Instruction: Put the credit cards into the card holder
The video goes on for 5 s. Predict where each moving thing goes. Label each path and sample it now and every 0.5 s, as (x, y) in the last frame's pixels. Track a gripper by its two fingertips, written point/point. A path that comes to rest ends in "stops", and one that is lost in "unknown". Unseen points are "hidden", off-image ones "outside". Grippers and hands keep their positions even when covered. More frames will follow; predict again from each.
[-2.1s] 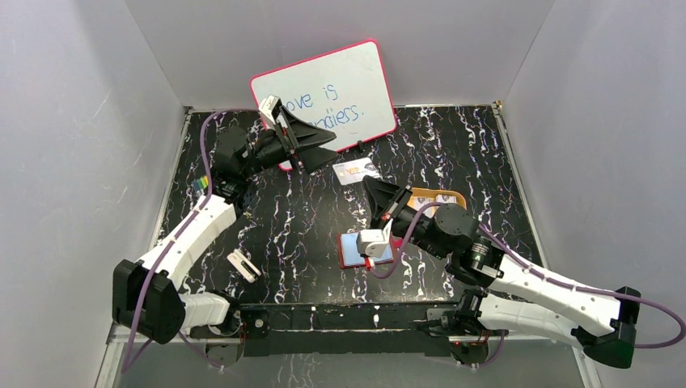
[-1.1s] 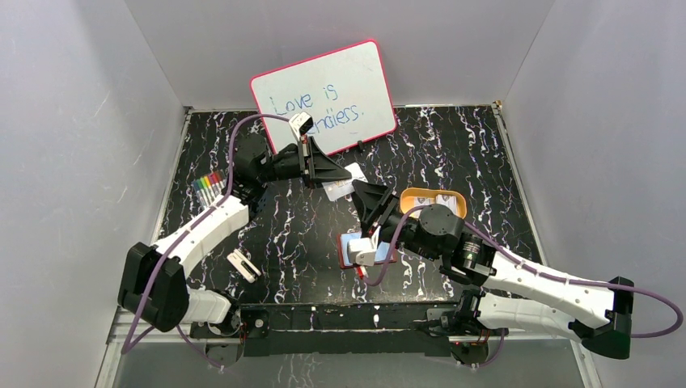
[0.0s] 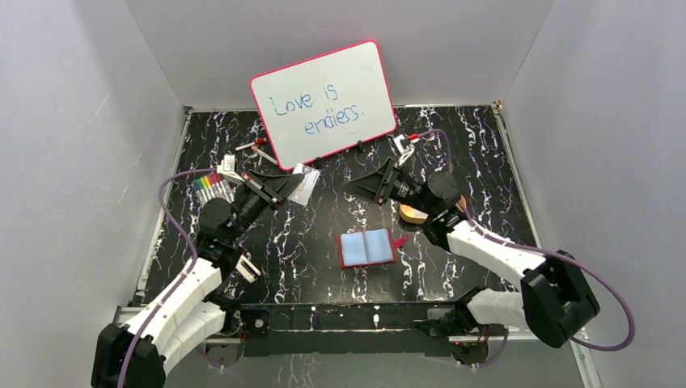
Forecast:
silver credit card: (303, 184) (311, 185) (319, 189) (330, 193) (337, 200) (340, 207) (342, 209) stops
robot's left gripper: (302, 174)/(302, 173) (312, 176)/(312, 175) (315, 181)/(316, 176) (323, 196)/(327, 194) (327, 197)/(328, 196) (331, 188)/(331, 187) (331, 189)/(330, 188) (331, 192)/(330, 192) (336, 193)/(335, 194) (338, 194)/(337, 194) (343, 207)/(343, 207)
robot's right gripper: (340, 184)/(341, 185) (320, 184)/(321, 186) (318, 186)/(318, 186) (339, 182)/(339, 182) (344, 198)/(344, 198) (346, 207)/(346, 207) stops

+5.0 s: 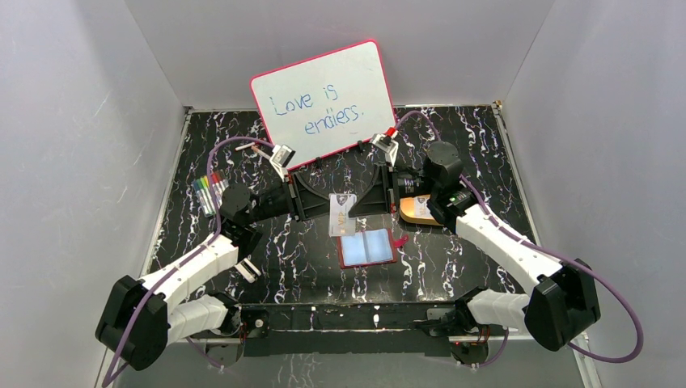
silver credit card: (342, 214) (341, 216) (346, 223) (356, 230) (370, 226) (405, 185) (443, 201) (448, 203) (449, 203) (447, 201) (419, 200)
silver credit card: hidden hidden (343, 219) (342, 217) (335, 210) (377, 198) (423, 203) (433, 208) (427, 210) stops
robot's left gripper: (343, 206)/(343, 207) (341, 207)/(341, 207) (345, 212)/(345, 211) (345, 212)/(345, 211) (333, 203)/(334, 202) (377, 190)/(379, 190) (423, 198)/(424, 198) (440, 200)/(441, 200) (439, 200)/(447, 197) (430, 187)/(450, 183) (338, 173)/(362, 162)
robot's right gripper: (348, 211)/(348, 211) (347, 214)/(347, 214) (351, 217)/(351, 217) (354, 221)/(354, 221) (369, 210)/(369, 210) (411, 169)/(411, 169) (448, 188)/(448, 188) (454, 189)/(454, 189) (454, 189)/(454, 189) (456, 187)/(456, 187) (416, 182)/(416, 182)

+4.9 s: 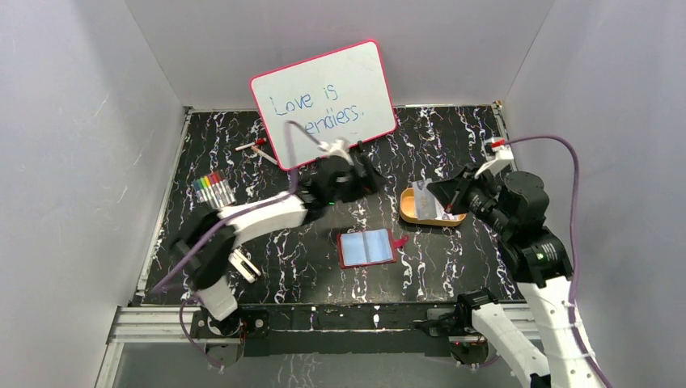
silver credit card: (427, 199) (384, 202) (373, 202) (369, 201) (365, 204) (365, 207) (367, 211) (372, 215) (375, 240) stops
robot's left gripper: (363, 188)/(387, 180) (339, 197)/(348, 196) (354, 201)/(356, 201) (363, 202)/(363, 202) (362, 205)/(362, 205) (360, 209)/(360, 209) (359, 210)/(359, 210) (338, 213)/(346, 211) (338, 244)/(341, 243) (341, 251)/(343, 251) (336, 247)/(340, 246)
robot's right gripper: (428, 183)/(428, 183) (384, 189)/(384, 189) (376, 184)/(376, 184) (372, 185)/(372, 185) (371, 201)/(374, 200) (371, 208)/(372, 207) (372, 208)/(372, 208) (377, 204)/(377, 204) (379, 238)/(379, 238) stops

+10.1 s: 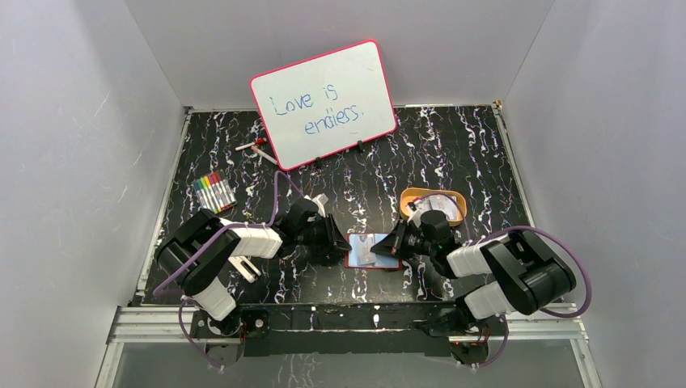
silver credit card: (366, 250) (361, 249) (358, 250) (355, 251) stops
robot's left gripper: (347, 249)/(351, 247) (345, 249)/(349, 247) (344, 249)/(348, 247) (334, 247)/(339, 245) (344, 235)/(350, 233) (352, 244)/(356, 242) (350, 248)/(354, 246) stops
robot's right gripper: (371, 248)/(371, 248) (363, 248)/(369, 250) (365, 248)/(371, 250) (360, 242)/(367, 243) (375, 252)/(384, 253) (378, 253)/(388, 255) (379, 252)/(391, 254) (377, 254)/(387, 256) (374, 254)/(382, 255) (378, 252)/(387, 254) (374, 252)/(381, 253)

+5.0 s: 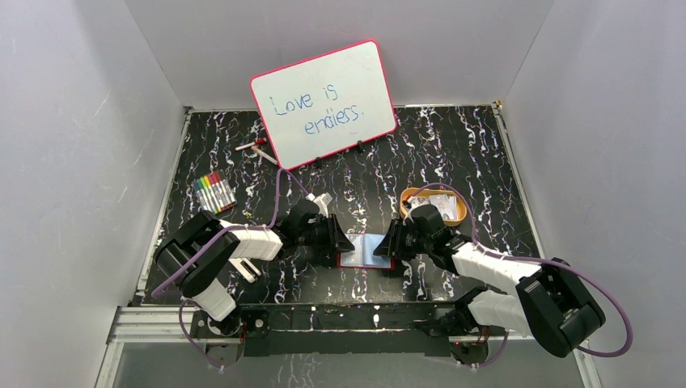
robot's left gripper: (350, 249)/(354, 248) (350, 249)/(354, 248) (347, 246)/(351, 245) (338, 242)/(342, 241) (326, 234)/(330, 233) (324, 223)/(335, 222) (329, 221)/(341, 219) (326, 228)/(338, 227) stops
robot's right gripper: (374, 252)/(382, 253) (367, 248)/(373, 249) (359, 243)/(365, 245) (350, 241)/(356, 243) (340, 240)/(348, 241) (406, 163)/(418, 166) (420, 200)/(438, 200) (426, 206)/(443, 204) (432, 206)/(435, 205) (434, 205)/(434, 205) (428, 203)/(447, 201)

